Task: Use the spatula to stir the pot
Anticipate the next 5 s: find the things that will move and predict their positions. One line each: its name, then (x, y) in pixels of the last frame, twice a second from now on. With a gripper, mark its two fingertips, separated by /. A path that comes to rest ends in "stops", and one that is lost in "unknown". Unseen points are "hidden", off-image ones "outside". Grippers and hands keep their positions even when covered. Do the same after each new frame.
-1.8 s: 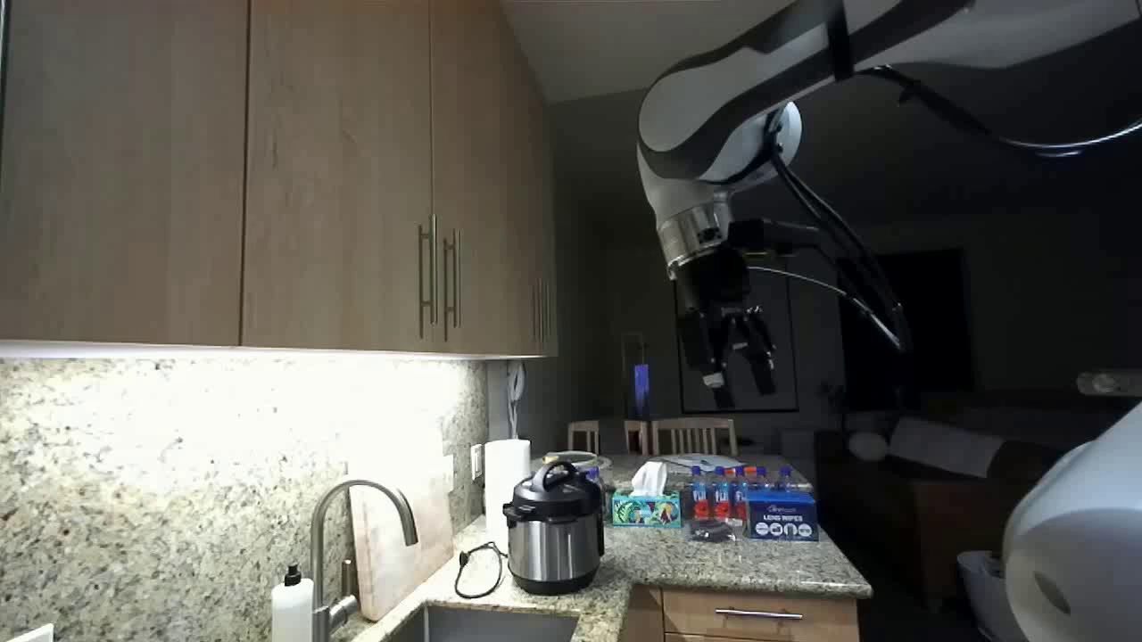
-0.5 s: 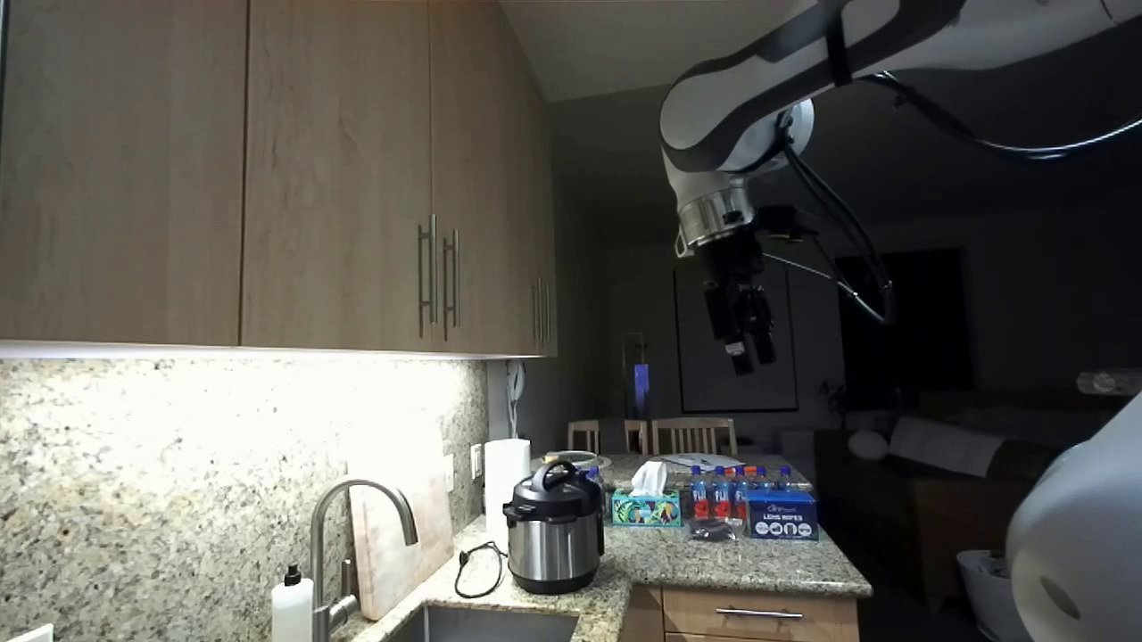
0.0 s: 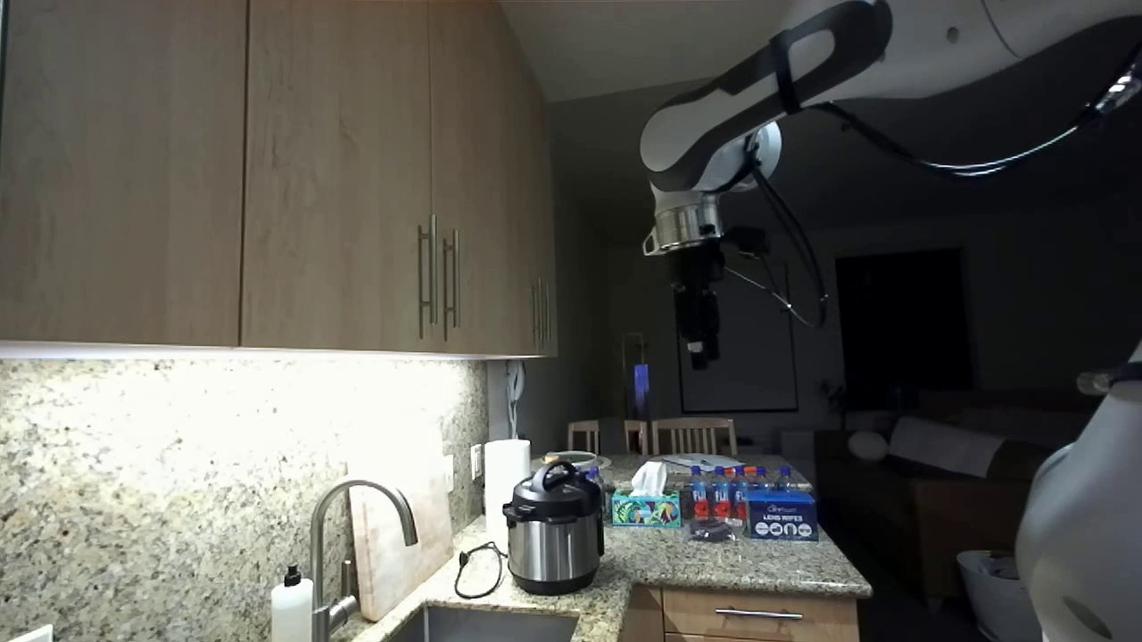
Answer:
gripper: (713, 359)/(701, 369) (636, 366)/(616, 369) (568, 395)/(550, 396) (511, 437)/(491, 432) (488, 489)/(465, 479) (474, 541)/(449, 532) (451, 587)/(426, 583) (433, 616)/(406, 616) (416, 635)/(388, 637) outside outside

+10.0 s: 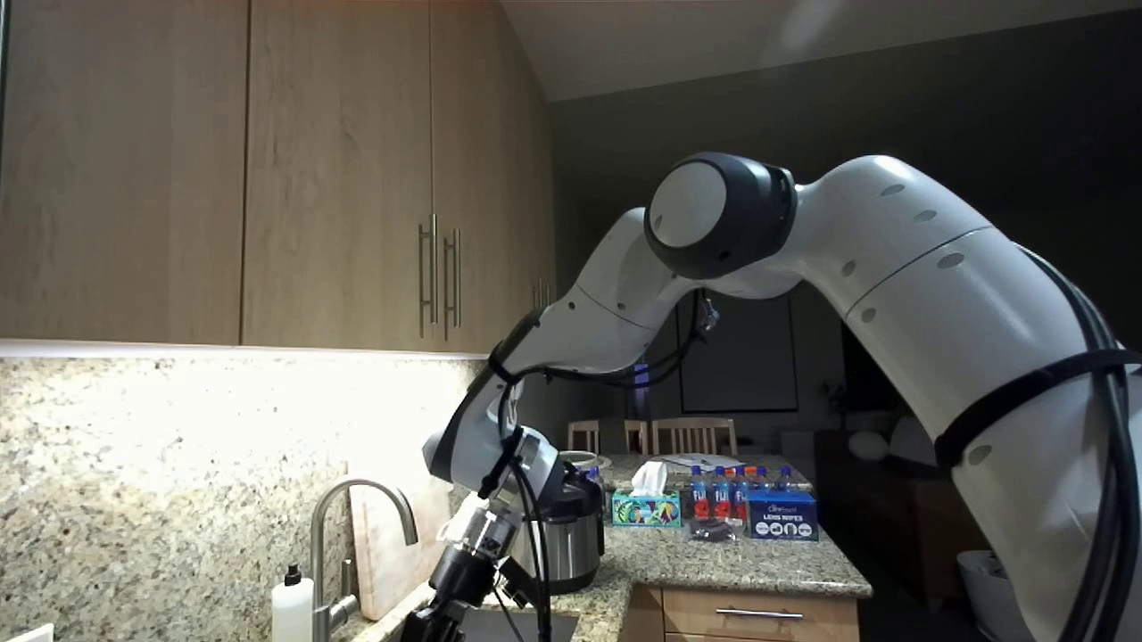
wooden spatula: hidden hidden (421, 631) (396, 627) (352, 620) (320, 621) (296, 627) (270, 630) (260, 629) (271, 627) (275, 630)
gripper: outside outside outside (409, 625)/(391, 630) (358, 601)/(333, 606) (346, 606)/(317, 614) outside outside outside (292, 633)/(267, 631) outside

